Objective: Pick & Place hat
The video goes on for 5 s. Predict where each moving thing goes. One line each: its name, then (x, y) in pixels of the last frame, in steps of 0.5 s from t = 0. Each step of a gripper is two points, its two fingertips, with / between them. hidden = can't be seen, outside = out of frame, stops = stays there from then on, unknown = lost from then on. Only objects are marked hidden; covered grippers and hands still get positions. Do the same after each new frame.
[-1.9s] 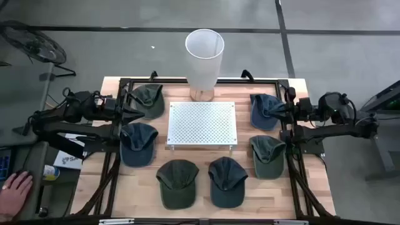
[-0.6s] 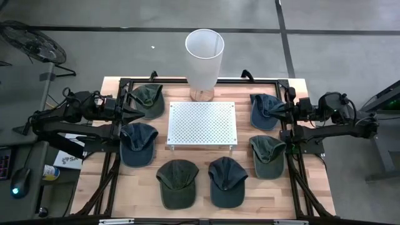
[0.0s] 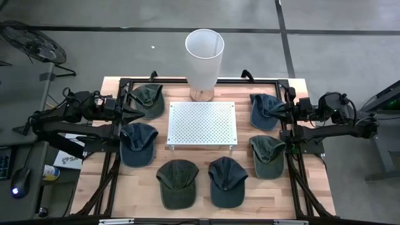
robot's right gripper: (267, 113)/(267, 113) (267, 113)/(267, 113) (267, 113)/(267, 113) (267, 113)/(267, 113) (267, 113)/(267, 113) (267, 113)/(267, 113) (266, 115)/(266, 115) (261, 116)/(261, 116) (255, 115)/(255, 115) (256, 111)/(256, 111) (269, 109)/(274, 106)

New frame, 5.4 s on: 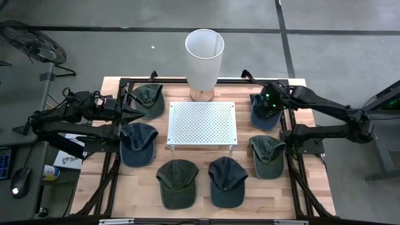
blue denim cap: (266, 111) (266, 111) (267, 112) (267, 112) (267, 110) (268, 109) (265, 107) (259, 103) (247, 103) (236, 109) (233, 113)
robot's right gripper: (259, 108)/(269, 105) (253, 110)/(263, 107) (245, 108)/(255, 108) (248, 108)/(257, 107) (252, 109)/(255, 108) (262, 107)/(262, 107) (268, 109)/(268, 109) (268, 106)/(268, 106) (257, 109)/(257, 109) (248, 120)/(248, 120) (246, 122)/(246, 122)

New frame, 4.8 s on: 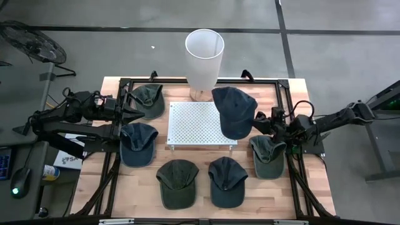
blue denim cap: (235, 111) (231, 116) (223, 115) (217, 116) (217, 118) stops
robot's right gripper: (247, 121)/(247, 121) (241, 122)/(241, 122) (231, 121)/(231, 121) (227, 121)/(227, 121) (228, 122)/(228, 122) (230, 125)/(231, 125) (232, 129)/(233, 129) (234, 131)/(235, 130) (234, 129)/(235, 129) (234, 126)/(234, 126) (234, 129)/(234, 129)

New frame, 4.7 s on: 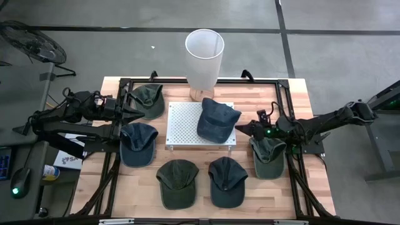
robot's right gripper: (234, 127)/(234, 127) (233, 133)/(233, 133) (227, 134)/(227, 134) (211, 157)/(211, 154) (208, 150)/(210, 141) (211, 142)/(214, 134) (212, 138)/(213, 135) (218, 142)/(218, 141) (222, 142)/(222, 141) (223, 144)/(223, 141) (220, 145)/(220, 138)

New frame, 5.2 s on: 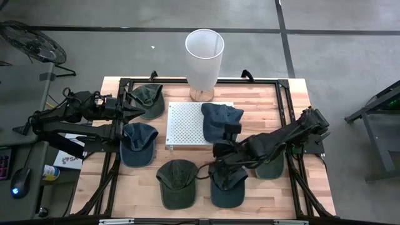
robot's right gripper: (219, 145)/(220, 137) (238, 142)/(243, 138) (251, 151)/(256, 149) (252, 129)/(259, 129) (247, 123)/(250, 123) (240, 123)/(240, 123) (237, 122)/(237, 122) (233, 122)/(233, 122) (234, 122)/(234, 122) (237, 116)/(237, 116) (239, 116)/(239, 116)

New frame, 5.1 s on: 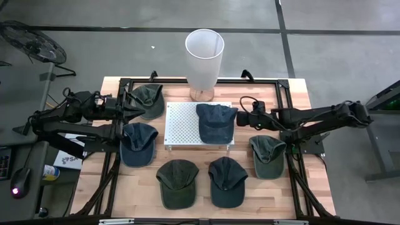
robot's right gripper: (239, 116)/(239, 116) (234, 115)/(234, 115) (233, 115)/(233, 115) (242, 115)/(242, 115) (260, 135)/(260, 135) (261, 152)/(263, 152) (255, 158)/(265, 156) (254, 165)/(263, 163) stops

